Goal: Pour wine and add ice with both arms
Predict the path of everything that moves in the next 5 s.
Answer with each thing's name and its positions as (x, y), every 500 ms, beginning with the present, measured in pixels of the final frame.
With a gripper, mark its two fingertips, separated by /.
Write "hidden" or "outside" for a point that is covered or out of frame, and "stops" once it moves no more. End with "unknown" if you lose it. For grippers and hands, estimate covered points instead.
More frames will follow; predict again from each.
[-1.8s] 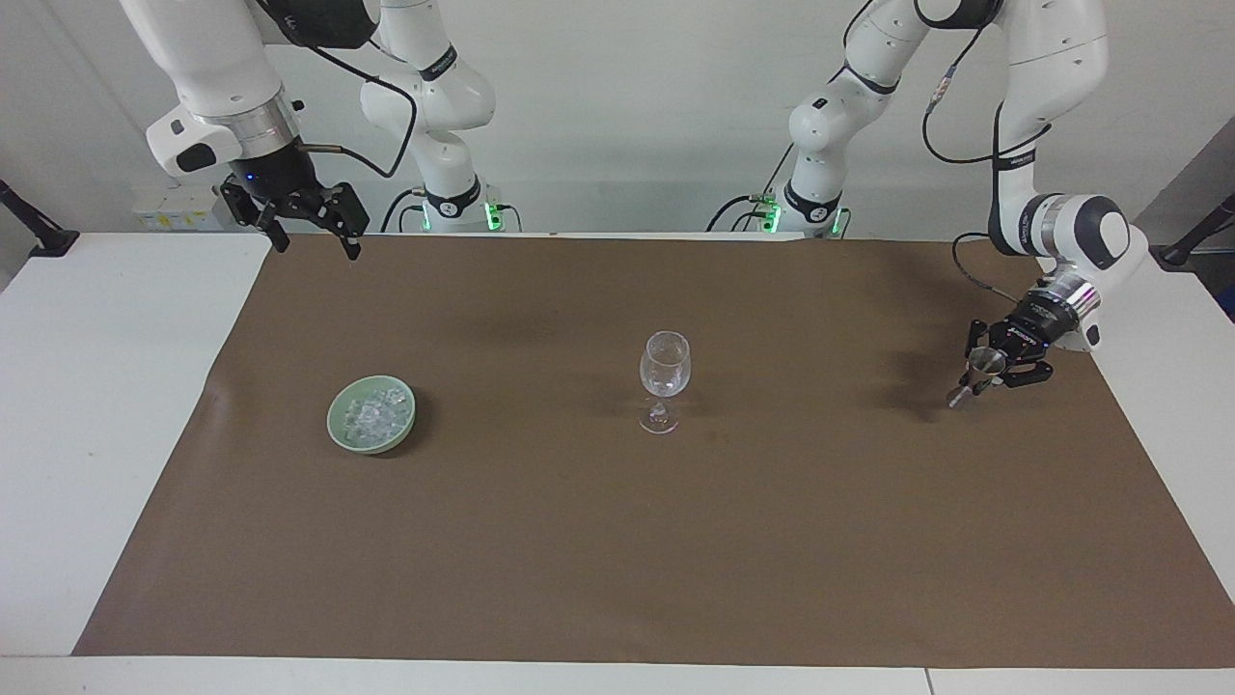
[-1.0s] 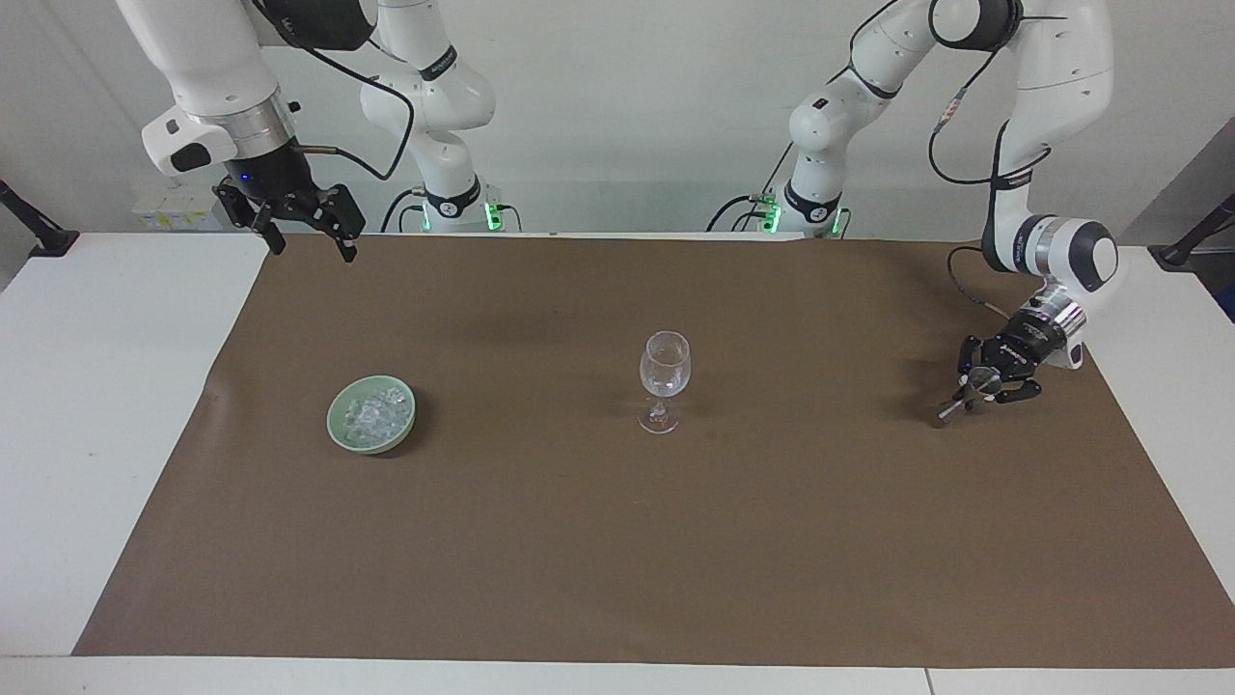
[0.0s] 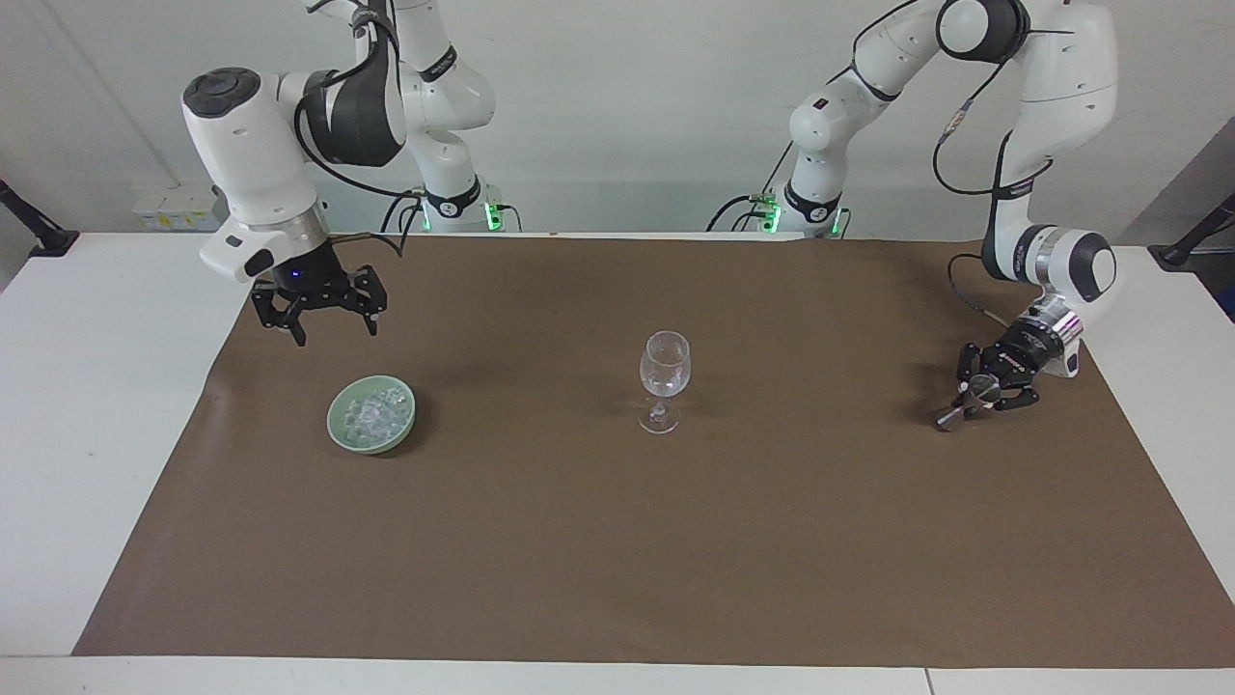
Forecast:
ice cube: (365, 415) (365, 415) (365, 415) (365, 415) (365, 415) (365, 415) (365, 415) (359, 407) (380, 382) (440, 346) (546, 322)
robot's left gripper: (968, 414)/(958, 406) (964, 416)/(954, 408) (963, 417)/(952, 408) (981, 425)/(943, 394) (993, 424)/(948, 387) (1004, 421)/(957, 382) (1027, 415)/(977, 375) (1046, 403)/(993, 361) (1039, 394)/(986, 352) (1041, 385)/(999, 345) (1017, 375)/(1008, 340)
robot's right gripper: (305, 341)/(371, 332) (324, 395)/(385, 384) (340, 417)/(396, 406) (352, 423)/(390, 414) (346, 423)/(379, 413) (352, 422)/(375, 415) (358, 420)/(373, 416) (352, 410)/(368, 406) (372, 385)/(389, 383) (435, 346)/(452, 345) (540, 325)/(556, 324)

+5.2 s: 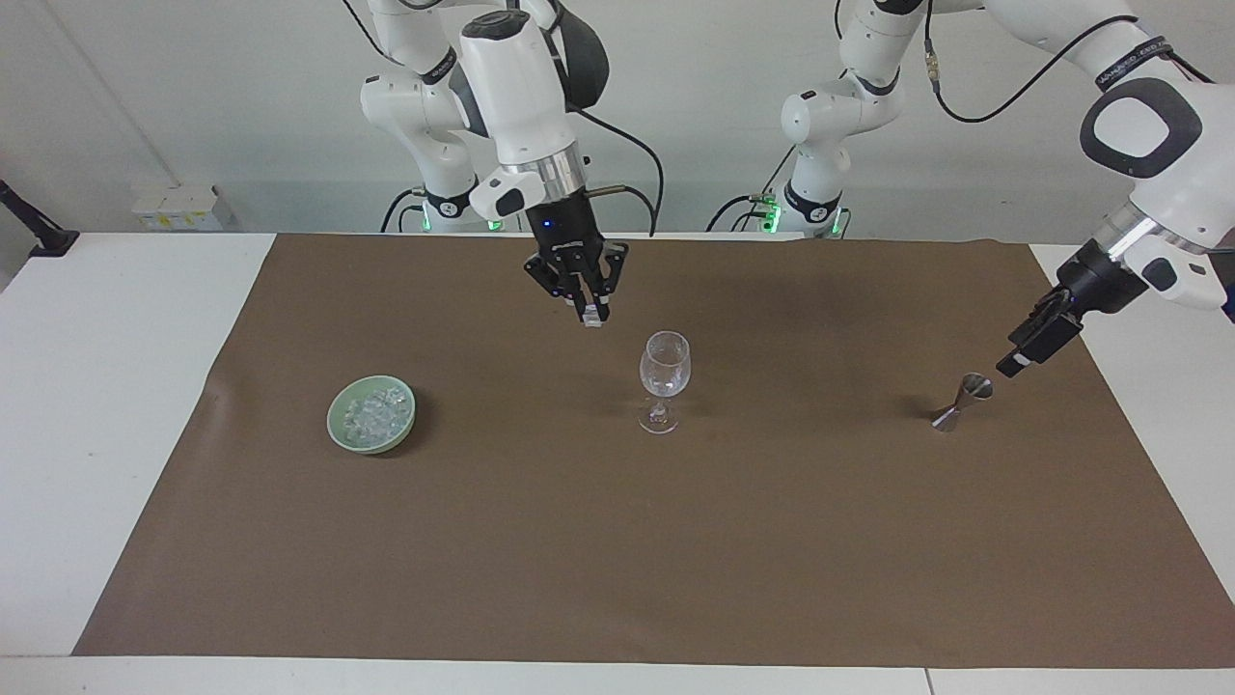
ice cube: (592, 317) (656, 322) (662, 336) (666, 342) (666, 360) (664, 380) stops
robot's left gripper: (1004, 370)/(1015, 343) (958, 355)/(1005, 339) (956, 337)/(1013, 331) (949, 304)/(1009, 299) (950, 289)/(1011, 285) (938, 284)/(1000, 281) (930, 282)/(992, 281) stops
robot's right gripper: (590, 319)/(605, 318) (650, 327)/(666, 325) (655, 340)/(671, 338) (661, 344)/(678, 341) (653, 345)/(687, 341) (626, 348)/(686, 340) (556, 344)/(619, 345) (472, 331)/(537, 337) (376, 309)/(443, 322) (293, 266)/(362, 278) (256, 246)/(327, 254)

